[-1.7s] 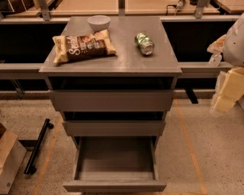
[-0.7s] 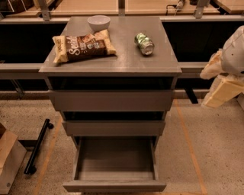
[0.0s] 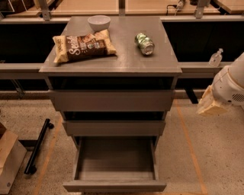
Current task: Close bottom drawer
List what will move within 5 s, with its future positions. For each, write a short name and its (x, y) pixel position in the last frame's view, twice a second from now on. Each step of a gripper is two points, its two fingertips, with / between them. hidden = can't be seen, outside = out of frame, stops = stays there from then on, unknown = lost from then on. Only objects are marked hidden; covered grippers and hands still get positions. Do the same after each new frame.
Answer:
white robot gripper with yellow fingers: (199, 107)/(198, 113) (197, 112)/(196, 117) (194, 117)/(193, 121) (181, 126)/(180, 131) (167, 136)/(166, 140) (157, 144)/(157, 147) (157, 146)/(157, 149) (156, 155)/(156, 158) (155, 166)/(156, 169) (154, 175)/(154, 178) (152, 179)/(152, 182)

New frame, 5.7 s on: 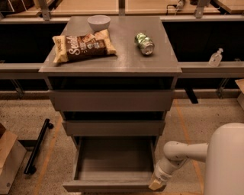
gray wooden drawer: (116, 163) (116, 163) (116, 163) (116, 160) (116, 159) (116, 154) (116, 152) (116, 144) (116, 137) stops
white robot gripper with yellow fingers: (149, 185)/(150, 188) (148, 188)/(149, 191) (147, 192)/(149, 193) (148, 193)/(150, 193) (148, 193)/(150, 193) (147, 189)/(149, 191) (148, 180)/(149, 182) (147, 172)/(148, 174) (146, 164)/(148, 166) (146, 163)/(148, 165) (148, 158)/(150, 160)

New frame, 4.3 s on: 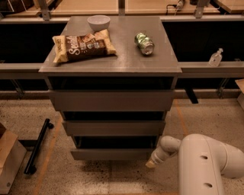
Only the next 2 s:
white robot gripper with yellow fingers: (146, 164)/(148, 166) (147, 159)/(149, 162) (148, 158)/(150, 160) stops

